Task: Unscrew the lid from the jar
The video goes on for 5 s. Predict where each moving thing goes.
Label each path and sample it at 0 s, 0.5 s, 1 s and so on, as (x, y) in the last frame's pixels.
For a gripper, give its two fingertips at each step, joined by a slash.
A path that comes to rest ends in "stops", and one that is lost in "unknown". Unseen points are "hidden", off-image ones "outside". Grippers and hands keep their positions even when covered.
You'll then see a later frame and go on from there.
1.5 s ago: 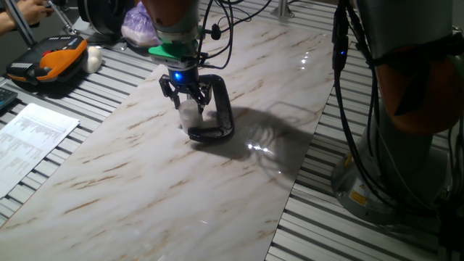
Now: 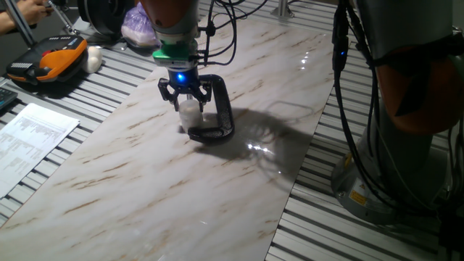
gripper: (179, 109)/(200, 109) (178, 109)/(200, 109) (178, 110)/(199, 108) (178, 111)/(199, 107) (178, 111)/(199, 106) (178, 112)/(198, 105) (179, 113)/(198, 105) (179, 113)/(197, 104) (180, 114)/(196, 103) stops

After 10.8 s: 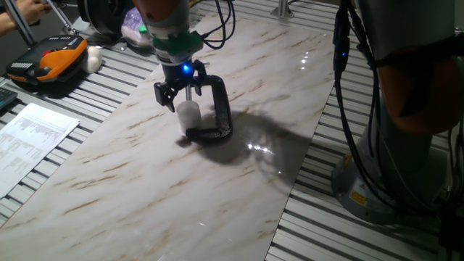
gripper: (172, 109)/(198, 94) (172, 108)/(200, 96) (175, 107)/(198, 101) (175, 106)/(199, 102) (172, 103)/(201, 102) (172, 101)/(201, 103) (173, 99)/(201, 105) (174, 98)/(199, 107) (174, 99)/(199, 108) stops

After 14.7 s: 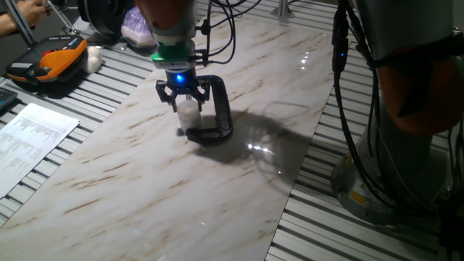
gripper: (177, 109)/(198, 109) (177, 110)/(198, 108) (176, 110)/(198, 107) (177, 111)/(197, 106) (177, 112)/(197, 105) (178, 113)/(196, 104) (178, 113)/(195, 104) (178, 114)/(194, 103) stops

